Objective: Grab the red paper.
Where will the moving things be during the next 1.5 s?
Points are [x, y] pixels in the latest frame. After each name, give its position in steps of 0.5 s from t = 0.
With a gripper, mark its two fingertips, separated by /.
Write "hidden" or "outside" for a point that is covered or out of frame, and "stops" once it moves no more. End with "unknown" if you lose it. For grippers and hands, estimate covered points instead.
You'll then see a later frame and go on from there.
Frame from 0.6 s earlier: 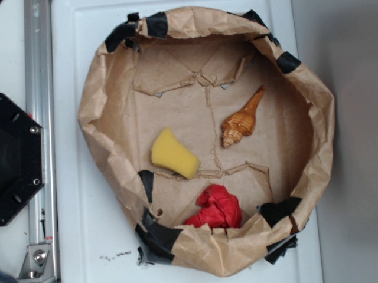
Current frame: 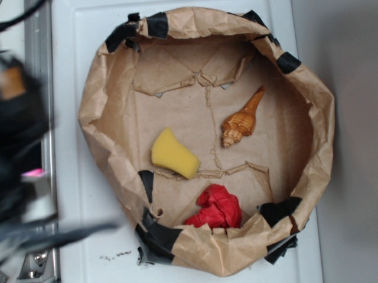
crumpled red paper: [216, 210] [216, 210] [213, 213] [211, 215]
black robot gripper: [15, 97]/[37, 198] [164, 139]/[208, 202] [173, 172]/[219, 215] [182, 205]/[229, 227]

